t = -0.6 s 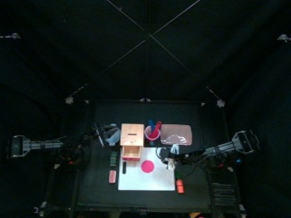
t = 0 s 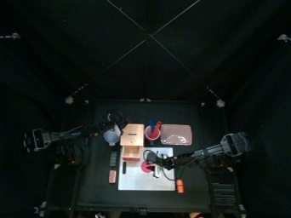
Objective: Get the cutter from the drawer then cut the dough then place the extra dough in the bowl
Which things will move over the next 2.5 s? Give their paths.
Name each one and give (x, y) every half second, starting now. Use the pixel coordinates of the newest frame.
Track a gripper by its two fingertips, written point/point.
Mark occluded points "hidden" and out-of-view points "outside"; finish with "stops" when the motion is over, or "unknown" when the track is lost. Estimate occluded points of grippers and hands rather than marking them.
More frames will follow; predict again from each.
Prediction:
wooden drawer with red front: (131, 152) (131, 152) (131, 152) (131, 152) (132, 144) (132, 139)
robot's left gripper: (127, 120)/(130, 125) (132, 115)/(134, 120) (134, 117)/(135, 119) (136, 117)/(137, 119) (136, 120)/(137, 122) (137, 119)/(137, 121)
robot's right gripper: (147, 171)/(148, 163) (135, 171)/(135, 169) (128, 169)/(129, 168) (128, 165)/(128, 164) (128, 159)/(129, 158) (129, 151)/(129, 150)

